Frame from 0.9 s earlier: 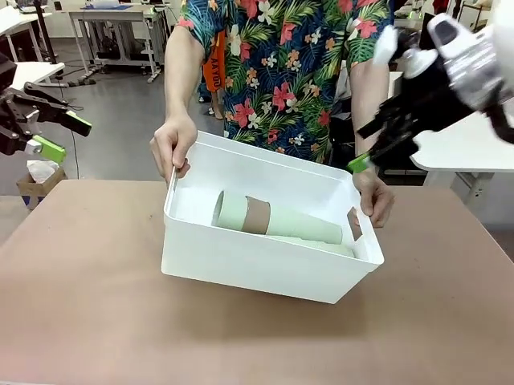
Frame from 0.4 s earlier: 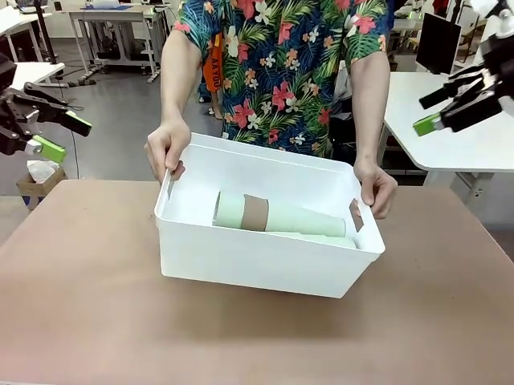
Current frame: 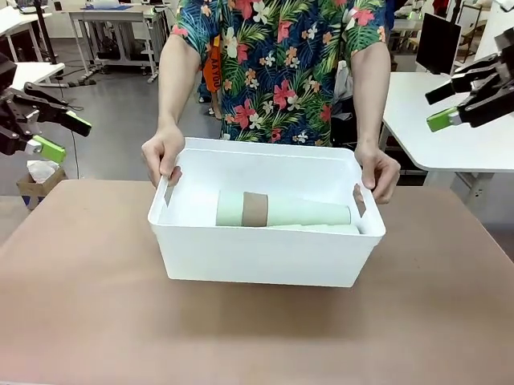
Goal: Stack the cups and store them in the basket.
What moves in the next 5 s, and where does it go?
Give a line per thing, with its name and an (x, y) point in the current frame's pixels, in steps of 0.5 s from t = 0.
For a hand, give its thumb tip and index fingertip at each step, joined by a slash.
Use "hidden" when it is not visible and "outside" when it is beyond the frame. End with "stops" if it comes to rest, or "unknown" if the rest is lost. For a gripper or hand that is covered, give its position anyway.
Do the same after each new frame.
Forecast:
white plastic basket: (266, 212) (266, 204) (265, 197) (262, 188) (264, 160) (266, 139) (273, 126) (306, 119) (355, 108) (388, 90) (403, 77)
green and brown cup stack: (281, 213) (282, 205) (281, 197) (279, 188) (278, 160) (277, 139) (281, 123) (307, 114) (355, 105) (392, 87) (410, 75)
hand on the left: (165, 173)/(158, 184) (167, 165)/(159, 176) (166, 157)/(159, 168) (166, 147)/(160, 158) (179, 121)/(173, 132) (191, 104)/(186, 114) (203, 93)/(199, 104) (237, 91)/(239, 107) (314, 89)/(320, 106) (378, 79)/(383, 91) (403, 68)/(409, 79)
hand on the right: (369, 187)/(374, 198) (369, 178)/(374, 190) (368, 171)/(373, 183) (362, 163)/(368, 175) (353, 134)/(359, 147) (343, 113)/(348, 124) (342, 101)/(348, 110) (362, 90)/(371, 95) (392, 73)/(399, 75) (406, 56)/(414, 58) (406, 44)/(416, 46)

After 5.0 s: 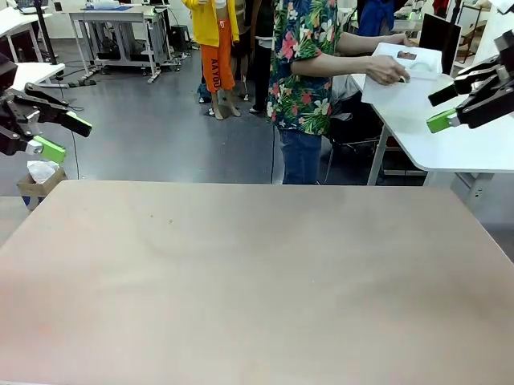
white plastic basket: (403, 77) (410, 76) (421, 77) (437, 85) (445, 94) (447, 98) stops
green and brown cup stack: (410, 75) hidden hidden hidden hidden hidden (450, 95) stops
hand on the left: (403, 68)/(409, 79) (421, 65)/(426, 75) (443, 67)/(446, 76) (464, 76)/(465, 86) (472, 90)/(472, 101) (473, 98)/(471, 109) (448, 107)/(444, 118) (367, 138)/(362, 145) (330, 151)/(326, 157) stops
hand on the right: (406, 44)/(416, 46) (400, 45)/(409, 47) (404, 48)/(412, 50) (423, 55)/(431, 57) outside outside outside outside outside outside outside

